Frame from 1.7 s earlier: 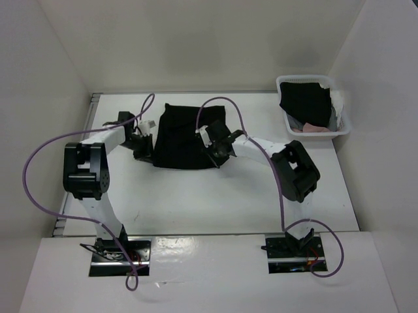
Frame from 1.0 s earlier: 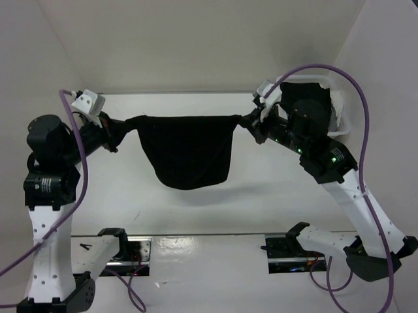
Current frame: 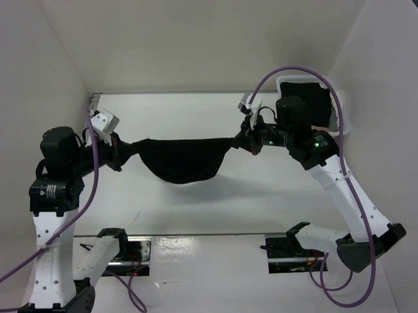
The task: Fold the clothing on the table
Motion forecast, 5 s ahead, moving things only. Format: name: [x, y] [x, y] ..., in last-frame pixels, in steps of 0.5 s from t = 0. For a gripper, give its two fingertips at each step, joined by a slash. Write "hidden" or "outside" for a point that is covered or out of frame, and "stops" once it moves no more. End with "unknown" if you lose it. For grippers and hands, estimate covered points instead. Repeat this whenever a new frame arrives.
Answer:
black garment: [184, 157] [186, 132] [188, 106] [187, 112] [188, 140] [187, 155] [188, 158] stops
robot's left gripper: [138, 146]/[138, 146] [137, 131]/[137, 131] [144, 92]/[144, 92] [150, 105]/[150, 105] [154, 145]/[154, 145] [152, 169]/[152, 169] [151, 167]/[153, 168] [145, 164]/[150, 168] [145, 169]/[150, 172] [155, 161]/[160, 163] [149, 164]/[155, 166]
robot's right gripper: [232, 141]/[232, 141] [230, 124]/[230, 124] [230, 87]/[230, 87] [225, 100]/[225, 100] [226, 144]/[226, 144] [226, 171]/[226, 171] [225, 173]/[229, 164] [227, 169]/[232, 159] [220, 175]/[225, 164] [224, 160]/[230, 150] [224, 167]/[230, 156]

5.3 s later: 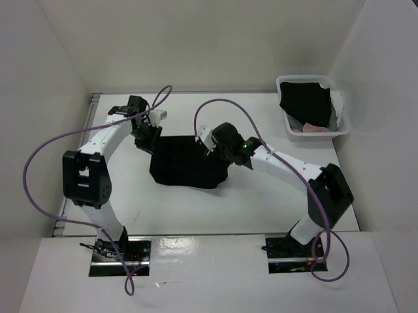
black garment: [189, 161] [189, 161] [189, 161] [189, 161] [189, 161] [189, 161] [189, 161] [189, 161] [187, 159] [175, 146] [167, 142]
robot's left gripper: [153, 154]/[157, 155] [151, 144]/[154, 144] [155, 145]/[158, 145] [171, 145]/[175, 146] [156, 141]/[165, 143] [156, 140]/[164, 142] [160, 144]/[168, 146] [164, 146]/[164, 146] [161, 139]/[161, 139] [160, 117]/[160, 117] [146, 111]/[146, 111]
robot's right gripper: [221, 161]/[227, 151] [226, 133]/[235, 126] [222, 135]/[230, 130] [222, 136]/[230, 131] [221, 136]/[228, 131] [220, 137]/[228, 131] [220, 137]/[228, 131] [221, 138]/[228, 133] [218, 142]/[226, 138] [218, 146]/[225, 142] [218, 142]/[225, 138]

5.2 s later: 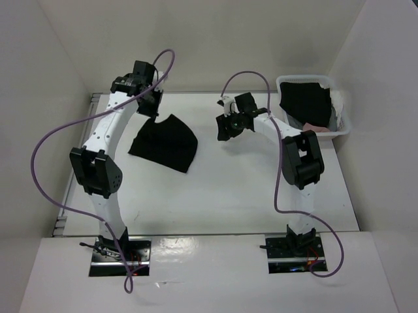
black garment: [165, 143] [174, 146] [196, 163] [177, 192] [168, 181] [156, 168] stops
robot's left gripper: [154, 117]/[154, 117] [181, 108]/[181, 108] [171, 122]/[171, 122] [158, 150]/[158, 150] [139, 142]/[139, 142] [124, 137]/[124, 137] stops
robot's right gripper: [218, 139]/[225, 135] [236, 121]/[245, 117] [237, 118]/[246, 115] [230, 122]/[238, 118] [210, 141]/[217, 137] [191, 157]/[198, 155] [178, 165]/[184, 164] [179, 177]/[185, 177] [182, 171]/[188, 170] [181, 165]/[186, 165] [182, 167]/[184, 167]

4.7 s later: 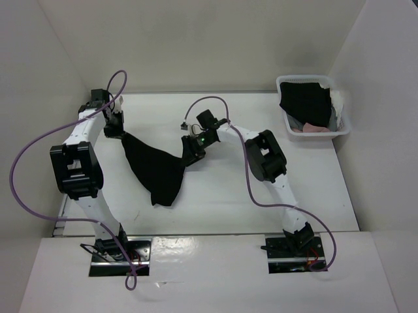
black garment: [153, 168] [153, 168] [156, 165] [165, 150] [176, 132] [182, 142] [188, 153] [189, 161] [189, 157] [195, 150] [195, 151]
robot's left gripper: [124, 138]/[124, 138] [124, 139]/[124, 139] [125, 139]/[125, 139] [125, 110]/[125, 110] [140, 120]/[140, 120] [137, 131]/[137, 131] [143, 144]/[143, 144] [153, 146]/[153, 146] [151, 132]/[151, 132] [147, 119]/[154, 121] [147, 116]/[157, 118]
robot's right gripper: [181, 166]/[186, 166] [183, 167]/[183, 167] [183, 162]/[183, 162] [194, 119]/[194, 119] [214, 110]/[214, 110] [235, 107]/[235, 107] [236, 117]/[236, 117] [225, 129]/[225, 129] [226, 124]/[226, 124] [225, 110]/[228, 109] [224, 109]/[235, 104]

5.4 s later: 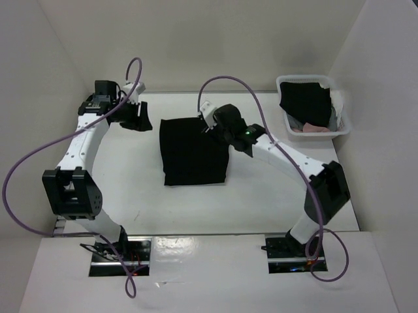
robot's left gripper: [141, 125]/[153, 128] [145, 168]/[156, 168] [156, 179]/[164, 178] [159, 176]/[167, 176] [165, 175]/[171, 175] [165, 176]/[172, 176] [165, 176]/[172, 176] [167, 180]/[173, 178] [167, 184]/[169, 183] [164, 178]/[164, 178] [163, 170]/[163, 170]
robot's right gripper: [217, 139]/[228, 128] [238, 149]/[249, 139] [229, 150]/[240, 144] [223, 168]/[232, 164] [223, 173]/[231, 169] [218, 178]/[226, 173] [220, 178]/[228, 173] [221, 179]/[228, 176] [225, 177]/[225, 177] [225, 172]/[225, 172] [228, 177]/[228, 177]

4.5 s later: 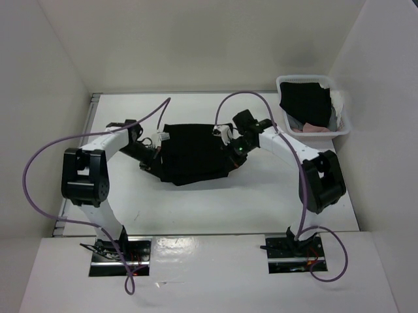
black garment: [195, 153] [199, 153] [203, 152] [207, 149] [212, 146] stops
robot's left gripper: [165, 178]/[165, 178] [163, 171]/[163, 171] [167, 159]/[167, 159] [168, 145]/[169, 145] [170, 134]/[171, 134] [170, 129]/[171, 129] [165, 143]/[167, 144] [147, 141]/[162, 144] [133, 141]/[152, 143] [128, 143]/[147, 145] [126, 146]/[145, 148]
robot's right gripper: [226, 172]/[226, 172] [228, 177]/[228, 177] [238, 153]/[238, 153] [235, 153]/[235, 153] [238, 136]/[238, 136] [230, 127]/[239, 124] [224, 140]/[235, 133] [213, 154]/[224, 140] [211, 158]/[220, 141] [203, 158]/[212, 141] [195, 153]/[204, 135]

